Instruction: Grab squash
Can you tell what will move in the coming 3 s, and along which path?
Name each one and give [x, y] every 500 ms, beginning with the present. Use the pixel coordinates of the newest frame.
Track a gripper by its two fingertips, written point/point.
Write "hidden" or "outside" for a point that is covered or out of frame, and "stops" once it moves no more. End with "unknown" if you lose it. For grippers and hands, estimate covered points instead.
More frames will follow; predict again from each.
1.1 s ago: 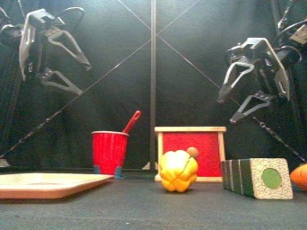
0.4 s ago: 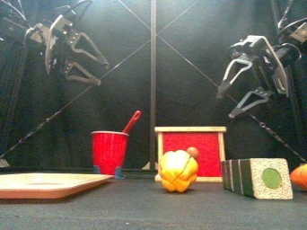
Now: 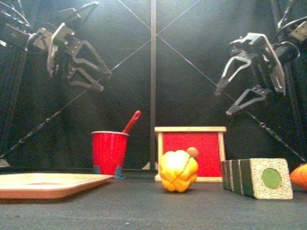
yellow toy squash: [178, 171] [178, 171] [178, 171] [178, 171] [178, 171] [166, 170] [154, 170]
left gripper: [109, 77]/[102, 90] [124, 91]/[108, 103] [152, 111]/[125, 121] [189, 143]/[150, 148] [196, 167]/[154, 166] [181, 176]/[143, 171] [171, 177]/[133, 173]
right gripper: [216, 94]/[228, 114] [224, 93]/[235, 113] [232, 94]/[242, 114] stops

